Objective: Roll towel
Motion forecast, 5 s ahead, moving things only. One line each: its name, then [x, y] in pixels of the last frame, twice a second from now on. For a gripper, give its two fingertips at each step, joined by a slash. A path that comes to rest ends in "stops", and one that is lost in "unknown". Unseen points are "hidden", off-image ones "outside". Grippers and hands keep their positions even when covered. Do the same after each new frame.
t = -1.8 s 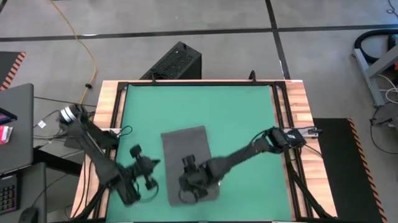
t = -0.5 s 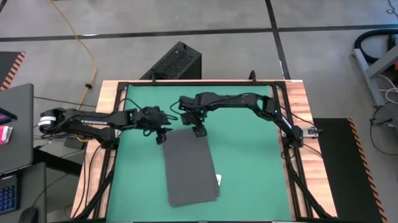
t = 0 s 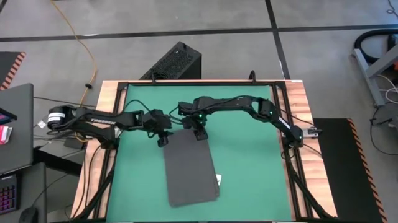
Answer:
gray towel: [190, 165] [191, 165] [192, 157] [193, 122] [192, 115] [191, 137] [190, 146] [192, 138] [196, 136] [203, 157] [204, 166]
robot's left gripper: [172, 128]/[173, 133] [170, 131]/[171, 136] [171, 132]/[171, 132] [175, 95]/[175, 95] [179, 97]/[179, 97] [177, 138]/[177, 138] [177, 98]/[177, 98] [177, 75]/[177, 75] [180, 136]/[180, 136] [183, 176]/[183, 176] [182, 189]/[182, 189]
robot's right gripper: [197, 136]/[195, 128] [198, 137]/[197, 130] [200, 131]/[200, 131] [198, 95]/[198, 94] [208, 101]/[208, 101] [208, 145]/[208, 144] [206, 100]/[206, 100] [207, 82]/[208, 81] [206, 148]/[206, 147] [210, 185]/[210, 185] [215, 204]/[215, 203]

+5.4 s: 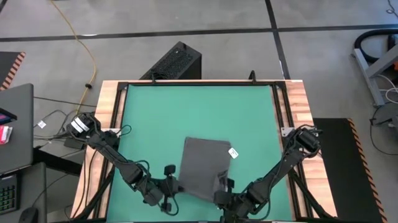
robot's right gripper: [215, 206]/[215, 205] [218, 204]/[218, 203] [220, 214]/[220, 213] [226, 217]/[226, 212] [222, 198]/[222, 193] [211, 187]/[211, 182] [209, 190]/[209, 185] [220, 203]/[219, 198] [214, 195]/[214, 190] [216, 201]/[216, 196] [220, 207]/[221, 202]

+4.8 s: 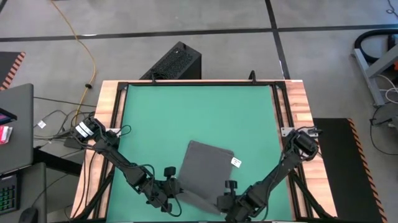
robot's left gripper: [183, 192]/[183, 192] [184, 191]/[184, 191] [184, 191]/[184, 191] [184, 191]/[184, 191] [185, 188]/[185, 188] [185, 188]/[185, 188] [185, 188]/[185, 188] [189, 176]/[189, 176] stops
robot's right gripper: [221, 207]/[220, 202] [226, 216]/[226, 211] [212, 199]/[212, 195] [223, 207]/[223, 202] [227, 212]/[227, 207] [214, 201]/[214, 196] [218, 202]/[218, 197] [220, 206]/[220, 201] [222, 207]/[221, 203] [225, 210]/[224, 205] [228, 211]/[227, 204]

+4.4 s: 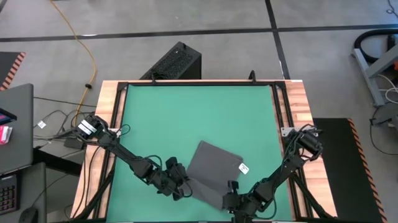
robot's left gripper: [189, 178]/[189, 178] [189, 178]/[189, 178] [191, 178]/[191, 178] [191, 179]/[191, 179] [191, 179]/[191, 179] [194, 188]/[192, 193] [196, 179]/[195, 182] [204, 153]/[204, 153] [203, 150]/[203, 150] [201, 148]/[201, 148] [193, 148]/[193, 148]
robot's right gripper: [224, 210]/[224, 205] [228, 211]/[227, 204] [227, 213]/[226, 206] [216, 203]/[216, 203] [221, 201]/[221, 200] [223, 200]/[223, 199] [223, 200]/[223, 199] [223, 201]/[223, 200] [223, 201]/[223, 199] [222, 200]/[222, 199] [218, 195]/[218, 194]

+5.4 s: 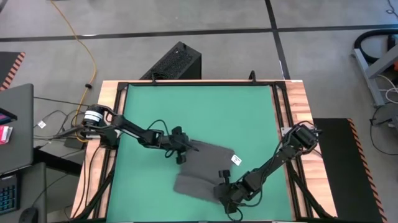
gray towel: [203, 172] [197, 164] [195, 163] stops
robot's left gripper: [187, 148]/[187, 148] [179, 146]/[179, 146] [177, 143]/[178, 144] [173, 172]/[173, 172] [180, 178]/[180, 178] stops
robot's right gripper: [217, 191]/[217, 190] [214, 182]/[214, 180] [213, 180]/[212, 179] [212, 180]/[212, 179] [212, 180]/[212, 179] [213, 182]/[213, 179] [222, 204]/[217, 196] [214, 199]/[209, 189] [213, 194]/[209, 184] [215, 190]/[211, 180] [216, 182]/[213, 174]

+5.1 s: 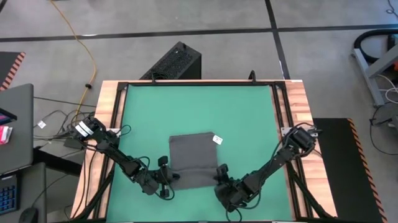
robot's left gripper: [179, 178]/[179, 178] [185, 186]/[185, 186] [182, 174]/[182, 174] [182, 175]/[182, 175] [183, 178]/[183, 178] [182, 182]/[182, 182] [182, 184]/[182, 184] [180, 188]/[180, 188] [177, 190]/[177, 190] [184, 195]/[184, 195] [184, 184]/[184, 184]
robot's right gripper: [215, 181]/[214, 175] [215, 179]/[215, 177] [214, 184]/[213, 183] [212, 185]/[212, 184] [213, 185]/[213, 183] [214, 176]/[214, 174] [215, 168]/[216, 167] [215, 166]/[215, 165] stops

